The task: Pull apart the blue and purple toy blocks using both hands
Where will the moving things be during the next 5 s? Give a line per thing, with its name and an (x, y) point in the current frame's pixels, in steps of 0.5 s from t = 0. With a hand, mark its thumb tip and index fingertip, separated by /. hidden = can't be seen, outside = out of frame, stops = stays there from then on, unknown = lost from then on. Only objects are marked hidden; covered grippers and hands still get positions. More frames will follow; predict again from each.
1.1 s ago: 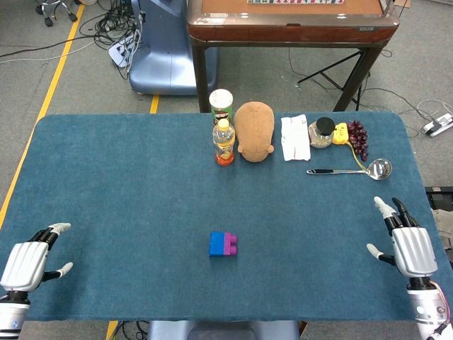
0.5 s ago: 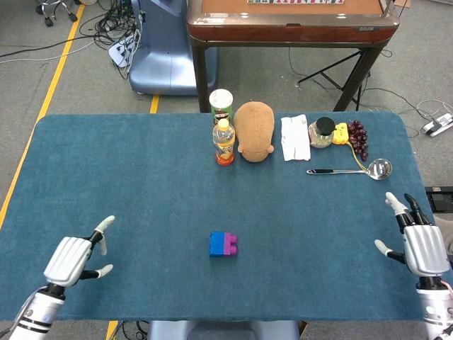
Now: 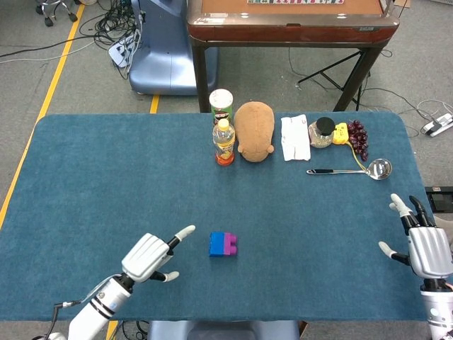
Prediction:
blue toy block: (217, 244) (217, 244) (217, 244) (217, 242) (217, 240) (216, 241) (214, 242) (212, 234) (205, 214) (199, 199) (196, 195)
purple toy block: (230, 244) (230, 244) (230, 244) (229, 244) (228, 244) (228, 245) (227, 245) (225, 235) (218, 211) (211, 194) (209, 190)
left robot hand: (178, 273)/(194, 227) (204, 269)/(224, 225) (212, 262)/(230, 219) (210, 255)/(226, 213) (207, 252)/(224, 216) (208, 254)/(222, 225) (206, 254)/(218, 228) (205, 247)/(213, 221) (203, 229)/(203, 201) (200, 214)/(194, 185) (198, 211)/(192, 181)
right robot hand: (380, 243)/(392, 195) (379, 243)/(391, 195) (378, 244)/(389, 196) (375, 245)/(386, 197) (374, 245)/(385, 197) (374, 245)/(385, 198) (371, 245)/(380, 198) (351, 237)/(355, 195) (318, 221)/(315, 182) (283, 209)/(276, 170) (252, 202)/(244, 164)

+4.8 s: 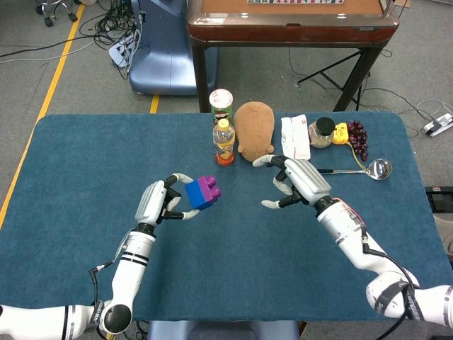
blue toy block: (196, 195) (196, 195) (195, 197) (195, 198) (196, 200) (198, 201) (198, 202) (199, 202) (191, 208) (185, 233) (178, 233)
purple toy block: (209, 190) (210, 191) (209, 192) (209, 193) (210, 194) (212, 195) (213, 196) (216, 195) (235, 195) (264, 203) (281, 226)
left robot hand: (198, 210)/(192, 181) (199, 211)/(193, 181) (198, 212)/(192, 183) (198, 214)/(192, 185) (199, 215)/(193, 186) (200, 217)/(195, 187) (201, 217)/(195, 187) (199, 217)/(193, 188) (186, 224)/(183, 196) (178, 246)/(181, 220) (138, 236)/(134, 195)
right robot hand: (263, 203)/(254, 164) (237, 200)/(228, 164) (225, 203)/(215, 166) (217, 207)/(207, 167) (214, 207)/(203, 166) (214, 209)/(203, 168) (214, 210)/(205, 177) (217, 210)/(210, 181) (236, 210)/(229, 182) (269, 216)/(258, 192) (303, 211)/(290, 170)

